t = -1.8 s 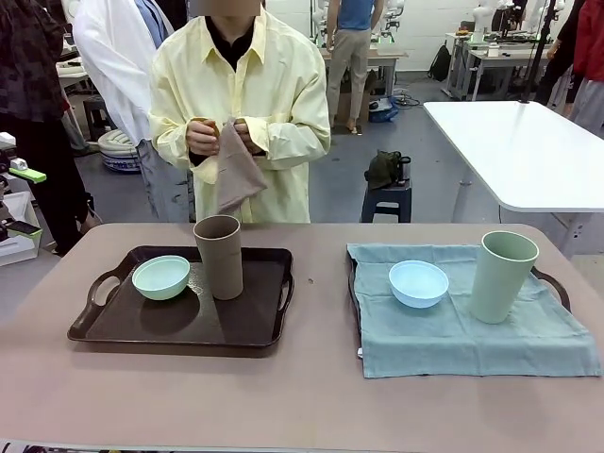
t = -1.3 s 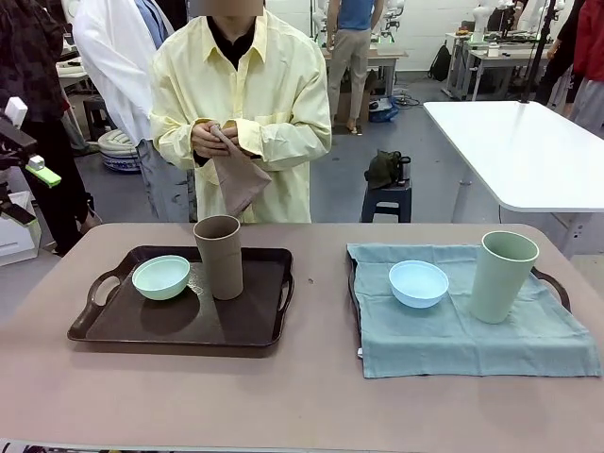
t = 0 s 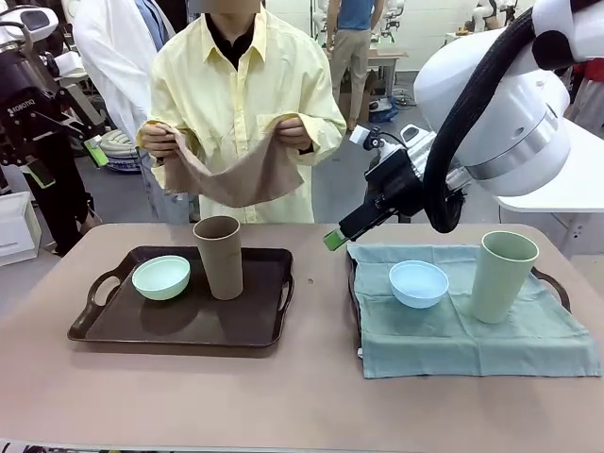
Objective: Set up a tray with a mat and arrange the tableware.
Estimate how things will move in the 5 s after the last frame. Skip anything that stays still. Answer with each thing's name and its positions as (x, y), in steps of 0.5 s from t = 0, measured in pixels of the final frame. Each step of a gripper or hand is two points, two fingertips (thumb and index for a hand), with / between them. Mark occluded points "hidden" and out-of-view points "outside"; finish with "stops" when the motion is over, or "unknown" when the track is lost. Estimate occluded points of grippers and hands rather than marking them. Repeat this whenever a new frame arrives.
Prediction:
beige cloth mat: (233, 172) (227, 155) (216, 149) (200, 150) (208, 152) (222, 154) (234, 149) (236, 148) (217, 167) (213, 170) (223, 169)
hand on the left: (164, 127)/(173, 135) (145, 119)/(155, 128) (140, 99)/(148, 109) (143, 73)/(149, 83) (166, 75)/(171, 83) (195, 84)/(199, 90) (209, 99)/(213, 105) (193, 106)/(199, 112) (182, 93)/(189, 102) (199, 96)/(205, 103) (214, 98)/(215, 106)
hand on the right: (282, 122)/(277, 130) (303, 113)/(295, 119) (303, 125)/(294, 131) (289, 150)/(281, 157) (267, 130)/(260, 137) (243, 98)/(238, 106) (236, 76)/(231, 84) (253, 82)/(247, 88) (255, 104)/(250, 109) (235, 105)/(230, 112) (226, 102)/(223, 112)
robot's left gripper: (102, 166)/(53, 184) (103, 166)/(55, 184) (124, 190)/(80, 198) (118, 221)/(76, 216) (121, 222)/(78, 218) (133, 238)/(92, 238) (133, 256)/(93, 256) (133, 269)/(94, 268) (138, 278)/(100, 276) (151, 277)/(114, 277) (151, 276)/(130, 277)
robot's right gripper: (349, 238)/(328, 245) (349, 232)/(328, 242) (311, 219)/(300, 245) (265, 236)/(258, 263) (269, 229)/(262, 255) (256, 243)/(255, 269) (242, 261)/(241, 286) (224, 263)/(223, 288) (220, 260)/(219, 285) (221, 262)/(220, 285) (220, 266)/(220, 286)

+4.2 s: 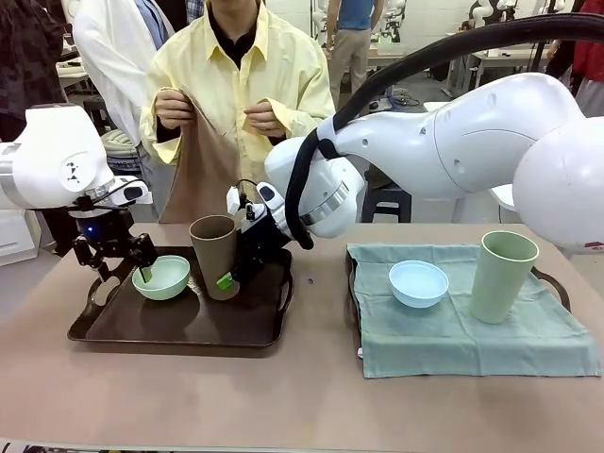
light green bowl: (161, 277) (161, 277) (161, 277) (165, 272) (158, 248) (129, 166) stops
tall brown cup: (216, 257) (216, 257) (216, 257) (216, 255) (210, 215) (191, 170) stops
beige cloth mat: (202, 173) (221, 168) (224, 170) (224, 175) (225, 179) (232, 172) (232, 153) (215, 181) (195, 212) (187, 260) (180, 292)
hand on the left: (185, 93)/(192, 103) (209, 98)/(213, 104) (218, 98)/(216, 108) (216, 110)/(217, 117) (215, 116)/(217, 123) (169, 110)/(172, 118) (136, 79)/(144, 91) (115, 123)/(122, 133) (89, 175)/(94, 185) (55, 258)/(49, 268) (48, 297)/(36, 303)
hand on the right: (250, 109)/(245, 113) (225, 102)/(220, 110) (227, 103)/(225, 112) (229, 111)/(225, 120) (231, 116)/(226, 126) (277, 123)/(273, 130) (303, 99)/(295, 108) (292, 135)/(285, 143) (287, 179)/(281, 188) (284, 258)/(277, 270) (277, 300)/(272, 313)
robot's left gripper: (145, 279)/(107, 278) (147, 276)/(129, 277) (144, 280)/(141, 280) (145, 275)/(143, 275) (134, 253)/(132, 253) (106, 174)/(104, 174) (101, 171)/(99, 171) stops
robot's right gripper: (221, 260)/(220, 284) (217, 273)/(217, 281) (218, 273)/(219, 282) (217, 278)/(217, 279) (217, 228)/(215, 248) (205, 186)/(200, 212) stops

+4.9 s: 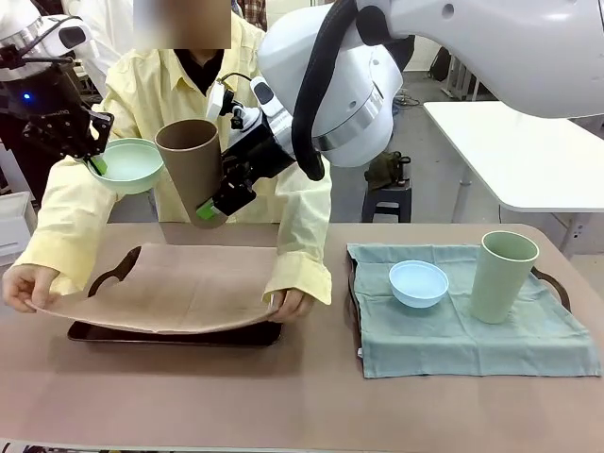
light green bowl: (126, 166) (126, 166) (126, 166) (126, 166) (126, 166) (126, 166) (134, 201) (137, 236) (137, 239) (141, 244) (148, 257)
tall brown cup: (192, 172) (192, 172) (192, 172) (192, 172) (192, 172) (192, 172) (207, 211) (218, 242) (218, 246) (219, 248) (220, 255)
beige cloth mat: (179, 291) (180, 299) (181, 306) (182, 314) (181, 304) (181, 317) stops
hand on the left: (40, 302)/(28, 308) (83, 279)/(68, 285) (126, 256)/(107, 262) (169, 233)/(146, 240) (131, 217)/(118, 220) (148, 214)/(138, 223) outside outside outside outside outside
hand on the right: (277, 305)/(271, 318) (278, 282)/(277, 294) (280, 260)/(282, 271) (282, 238)/(288, 247) (288, 226)/(291, 235) (304, 218)/(301, 226) outside outside outside outside outside
robot's left gripper: (102, 171)/(99, 171) (102, 171)/(99, 171) (102, 171)/(99, 171) (102, 171)/(99, 171) (102, 171)/(99, 171) (102, 171)/(99, 171) (109, 204)/(106, 205) (113, 248)/(111, 248) (112, 242)/(110, 242) (116, 247)/(114, 247) (124, 263)/(122, 263)
robot's right gripper: (206, 187)/(201, 213) (206, 187)/(201, 213) (206, 187)/(201, 213) (206, 187)/(201, 213) (206, 187)/(201, 213) (206, 187)/(201, 213) (216, 220)/(212, 245) (226, 259)/(223, 282) (225, 256)/(221, 279) (224, 258)/(221, 281) (225, 265)/(224, 289)

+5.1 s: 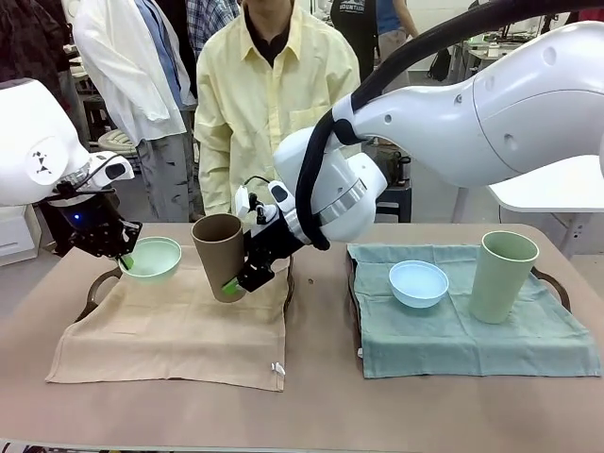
light green bowl: (150, 260) (157, 268) (163, 277) stops
robot's left gripper: (126, 264)/(124, 265) (134, 274)/(132, 274) (143, 283)/(141, 284) (149, 284)/(137, 286) (157, 277)/(121, 282) (144, 263)/(105, 266) (127, 233)/(87, 227) (133, 198)/(90, 191) (133, 188)/(89, 183) stops
robot's right gripper: (226, 266)/(225, 290) (229, 273)/(229, 298) (228, 275)/(229, 300) (229, 274)/(230, 300) (240, 269)/(238, 296) (284, 261)/(277, 285) (357, 236)/(335, 253) (393, 200)/(352, 218) (397, 193)/(352, 213) stops

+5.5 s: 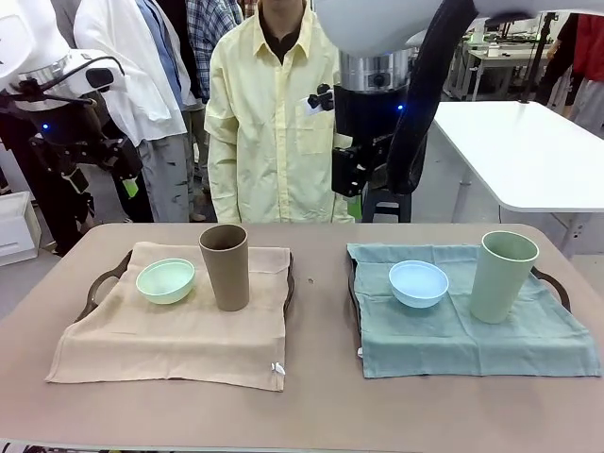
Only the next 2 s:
robot's left gripper: (131, 193)/(86, 189) (108, 203)/(67, 212) (86, 167)/(57, 197) (43, 151)/(25, 194) (12, 128)/(2, 176)
robot's right gripper: (396, 192)/(357, 214) (492, 201)/(446, 204) (587, 199)/(541, 172) outside outside

